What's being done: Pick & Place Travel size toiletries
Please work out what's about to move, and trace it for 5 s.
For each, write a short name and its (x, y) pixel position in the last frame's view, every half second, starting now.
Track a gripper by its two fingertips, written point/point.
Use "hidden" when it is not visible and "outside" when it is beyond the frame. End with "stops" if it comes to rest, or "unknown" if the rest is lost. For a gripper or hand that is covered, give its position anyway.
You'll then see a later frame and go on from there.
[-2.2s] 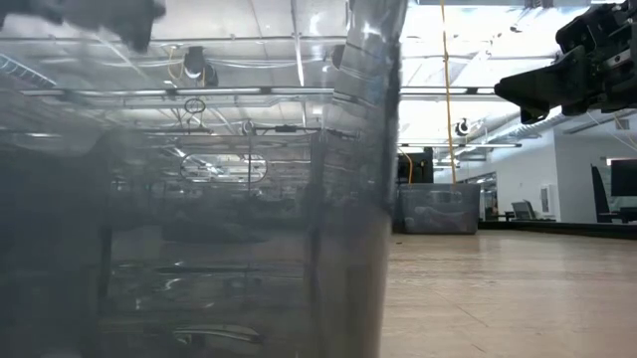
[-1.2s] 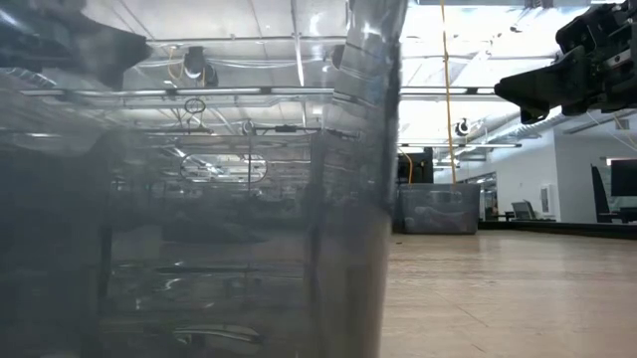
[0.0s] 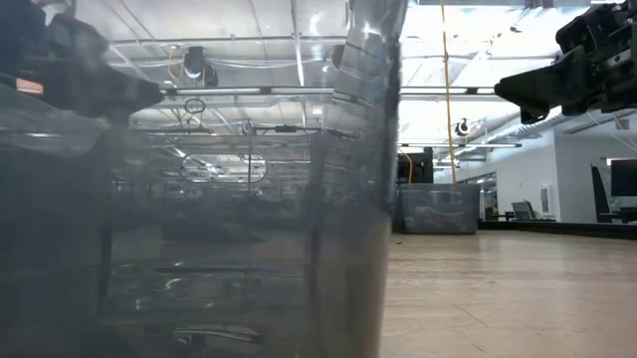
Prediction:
dark Dollar Shave Club tube: (203, 232) (203, 232) (203, 232) (203, 232) (203, 232) (203, 232) (203, 232) (203, 232) (204, 231) (206, 230) (216, 181)
robot's left gripper: (163, 96)/(158, 91) (163, 96)/(158, 90) (164, 63)/(160, 53) (169, 76)/(166, 66) (202, 150)/(204, 140) (212, 202)/(209, 199) (206, 236)/(201, 243) (202, 241)/(196, 245) (200, 243)/(197, 244) (210, 238)/(209, 240) (228, 189)/(228, 187)

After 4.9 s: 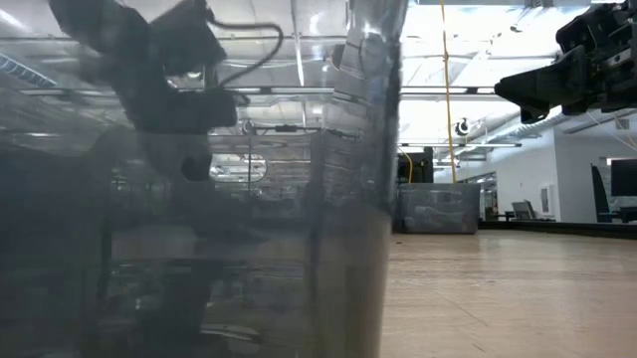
dark Dollar Shave Club tube: (212, 207) (218, 83) (209, 15) (208, 51) (204, 105) (203, 158) (199, 241) stops
robot's left gripper: (222, 206)/(222, 206) (259, 71)/(256, 60) outside (238, 53)/(224, 34) (224, 115)/(210, 97) (240, 106)/(222, 71) (247, 92)/(209, 19) (265, 12)/outside (246, 137)/(255, 132) (231, 220)/(233, 225) (220, 236)/(219, 239)

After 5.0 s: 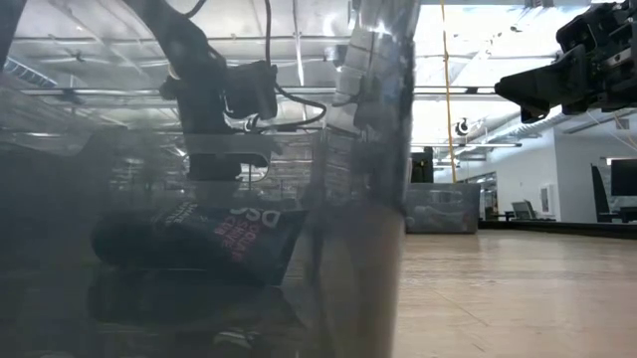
dark Dollar Shave Club tube: hidden hidden hidden hidden (261, 170) (266, 140) (270, 104) (271, 77) (269, 49) (243, 23) (201, 3)
robot's left gripper: (220, 236)/(219, 239) (218, 238)/(217, 239) (227, 235)/(227, 237) (236, 232)/(236, 233) (253, 193)/(253, 193) (265, 146)/(265, 143) (278, 109)/(277, 102) (282, 88)/(280, 79) (273, 67)/(268, 54) (252, 40)/(242, 22) outside

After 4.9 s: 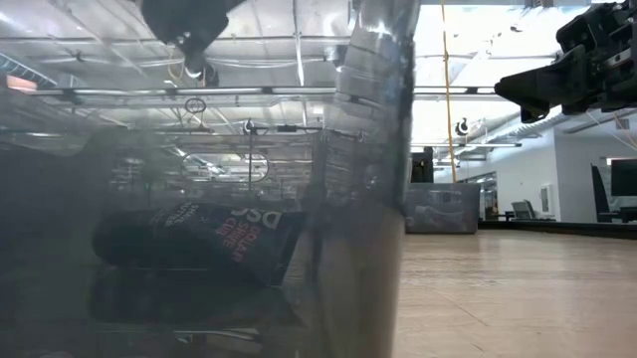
dark Dollar Shave Club tube: (201, 3) hidden hidden hidden hidden hidden hidden (174, 34) (149, 143) (117, 278) (115, 278)
robot's left gripper: (218, 7)/outside outside outside outside outside outside (168, 39)/outside (166, 55)/(117, 3) (202, 60)/outside (187, 112)/(87, 12) outside

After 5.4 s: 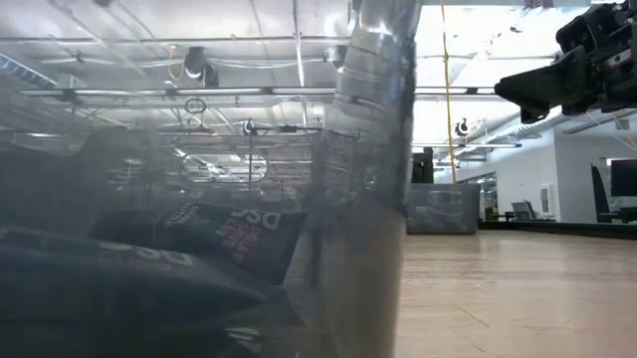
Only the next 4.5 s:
robot's left gripper: outside (162, 52)/(149, 27) (163, 76)/(151, 54) (170, 103)/(159, 86) stops

